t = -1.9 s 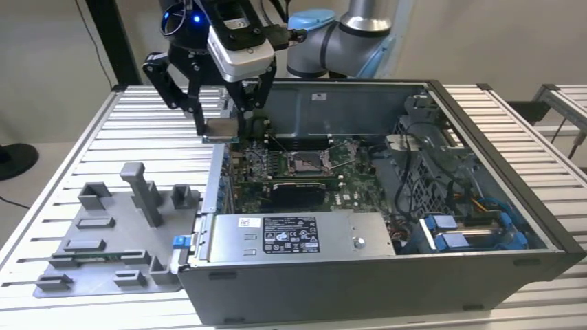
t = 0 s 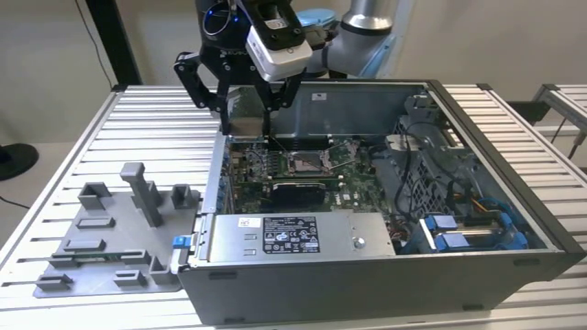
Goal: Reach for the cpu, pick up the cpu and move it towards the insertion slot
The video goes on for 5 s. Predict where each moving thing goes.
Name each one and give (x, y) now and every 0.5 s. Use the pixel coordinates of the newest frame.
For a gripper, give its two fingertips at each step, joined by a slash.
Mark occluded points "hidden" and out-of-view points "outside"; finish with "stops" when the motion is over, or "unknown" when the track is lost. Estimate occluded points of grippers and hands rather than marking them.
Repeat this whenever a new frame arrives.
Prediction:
square metallic CPU: (247, 128) (254, 128) (261, 128) (271, 128) (280, 128) (289, 127) (298, 127) (307, 127) (314, 127) (322, 126) (329, 126)
gripper: (248, 132)/(248, 132) (254, 132)/(254, 132) (262, 132)/(262, 132) (270, 131)/(270, 131) (278, 131)/(278, 131) (287, 131)/(287, 131) (296, 131)/(296, 131) (304, 131)/(304, 131) (312, 130)/(312, 130) (319, 130)/(319, 130) (326, 130)/(326, 130)

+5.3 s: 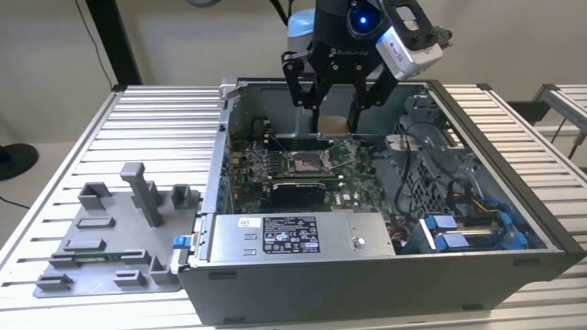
square metallic CPU: (333, 126) (335, 126) (337, 126) (337, 126) (336, 123) (334, 120) (333, 116) (332, 113) (330, 109) (329, 106) (330, 104)
gripper: (330, 130)/(330, 130) (334, 130)/(334, 130) (334, 130)/(334, 130) (334, 130)/(334, 130) (334, 128)/(334, 128) (332, 124)/(332, 124) (331, 119)/(331, 119) (330, 115)/(330, 115) (329, 112)/(329, 112) (328, 109)/(328, 109) (329, 106)/(329, 106)

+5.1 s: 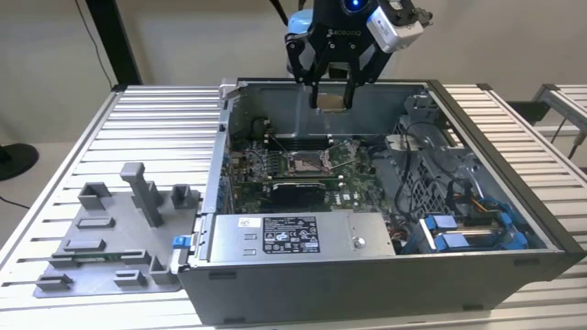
square metallic CPU: (330, 104) (331, 102) (332, 99) (332, 95) (332, 91) (331, 88) (330, 86) (328, 83) (327, 81) (325, 78) (324, 76)
gripper: (329, 106)/(329, 106) (330, 103)/(330, 103) (332, 101)/(332, 101) (331, 97)/(331, 97) (330, 93)/(330, 93) (330, 90)/(330, 90) (329, 88)/(329, 88) (328, 85)/(328, 85) (327, 82)/(327, 82) (324, 79)/(324, 79) (323, 75)/(323, 75)

